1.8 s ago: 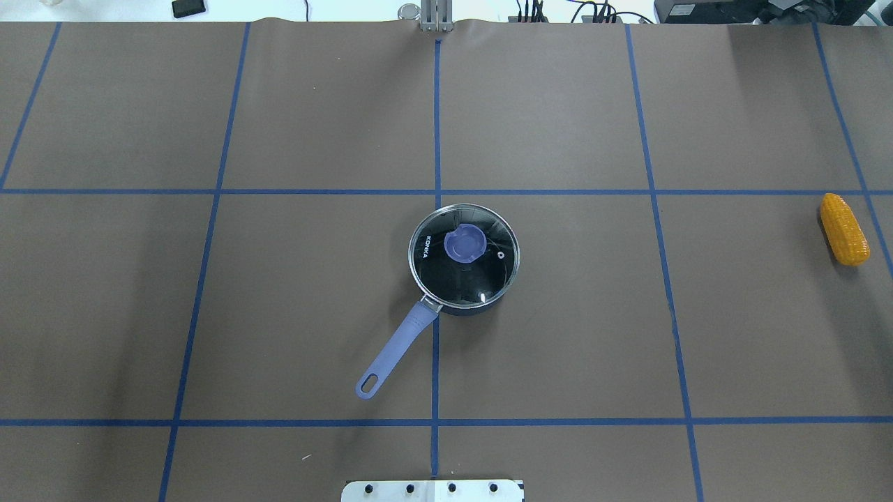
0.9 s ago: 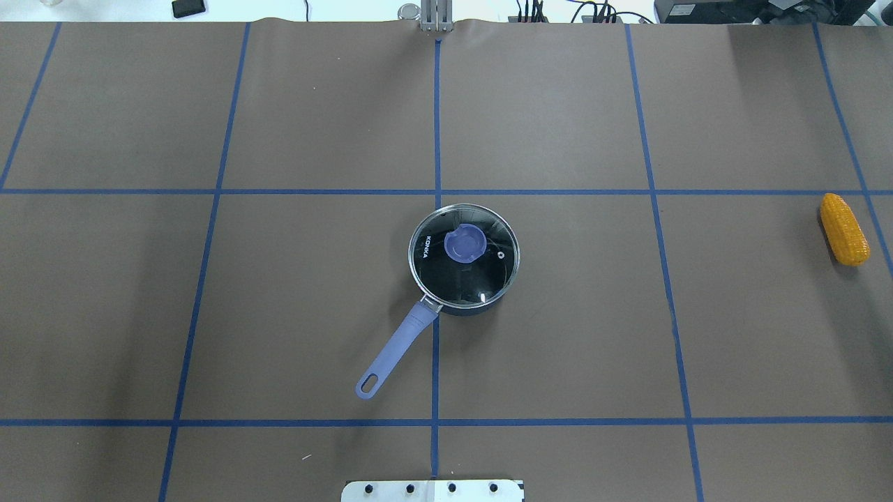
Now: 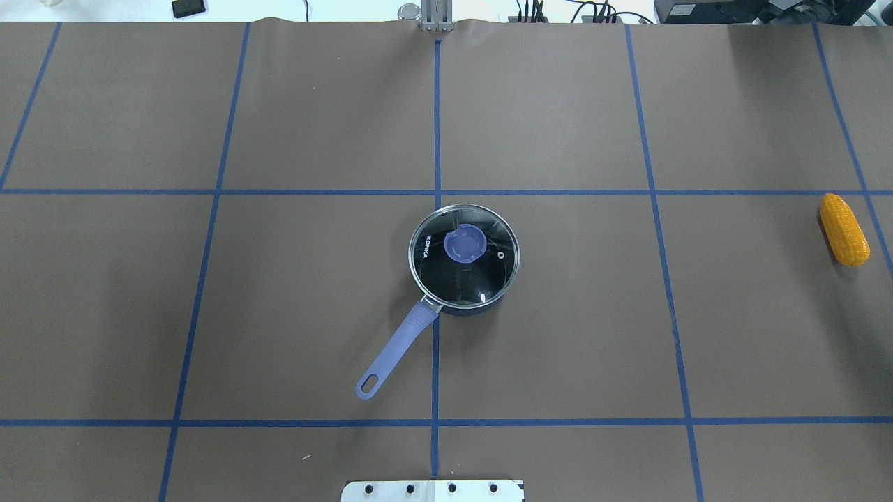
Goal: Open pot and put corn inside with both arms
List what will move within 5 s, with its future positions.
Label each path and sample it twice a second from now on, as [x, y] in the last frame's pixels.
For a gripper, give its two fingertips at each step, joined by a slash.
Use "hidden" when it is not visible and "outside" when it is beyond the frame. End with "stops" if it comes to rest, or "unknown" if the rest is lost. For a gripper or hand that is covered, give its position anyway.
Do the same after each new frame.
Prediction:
robot's left gripper: outside outside [117, 89]/[168, 104] [262, 133]/[323, 130] [368, 185]/[433, 177] [427, 241]/[488, 235] [442, 257]/[501, 250] [445, 256]/[503, 250] [447, 252]/[503, 247] [449, 249]/[501, 244] [455, 246]/[495, 243]
robot's right gripper: outside [891, 119]/outside [836, 130]/[892, 125] [834, 149]/[890, 144] [840, 166]/[892, 157] stops

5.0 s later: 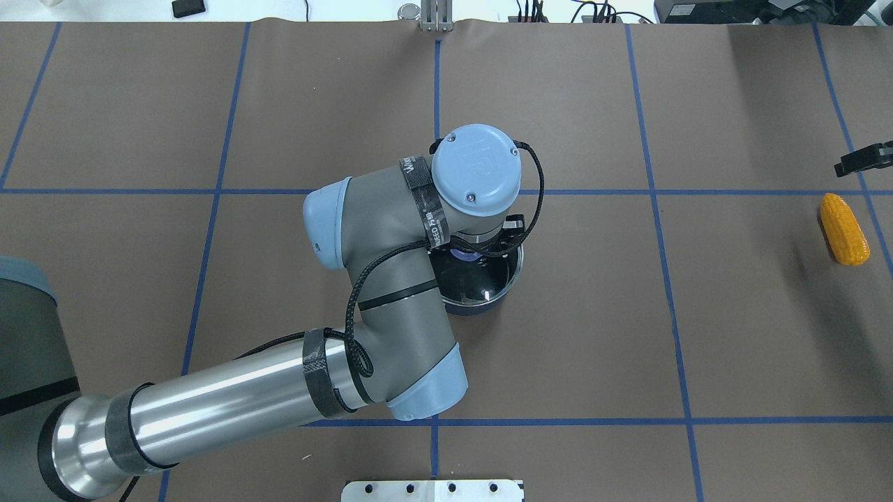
glass lid with blue knob: [467, 252] [363, 244] [259, 235] [149, 236] [80, 257] [70, 270] [73, 274] stops
robot's left gripper: [455, 246]/[495, 243] [430, 229]/[473, 227] [282, 217]/[327, 227] [119, 218]/[161, 237] [54, 246]/[87, 267] [56, 258]/[84, 277] [57, 260]/[84, 279] [50, 254]/[89, 280] outside/[3, 203] outside outside
robot's right gripper: [841, 170]/[892, 160] [841, 169]/[892, 160] [841, 170]/[892, 160] [842, 171]/outside [842, 171]/outside [842, 170]/[892, 160] [841, 170]/[892, 160] [842, 171]/[892, 161] [842, 179]/outside [839, 208]/[889, 204] [820, 231]/[867, 225]

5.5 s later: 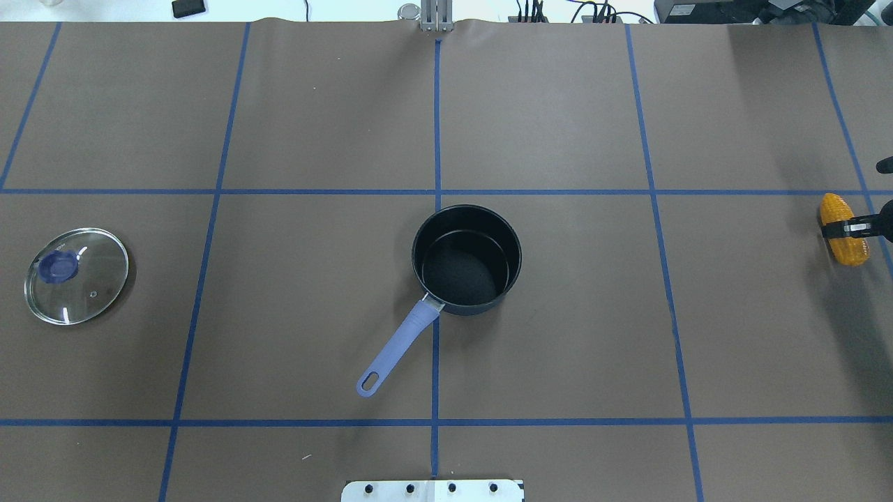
yellow corn cob: [844, 230] [750, 211] [656, 192] [556, 195] [482, 240] [464, 259] stops
robot's right gripper: [823, 231]/[853, 227] [783, 201]/[801, 199] [681, 158]/[701, 160] [535, 190]/[558, 196] [467, 233]/[489, 239] [457, 243]/[481, 249] [444, 223]/[500, 234] [521, 163]/[578, 170] [685, 108]/[741, 98] [870, 125]/outside outside

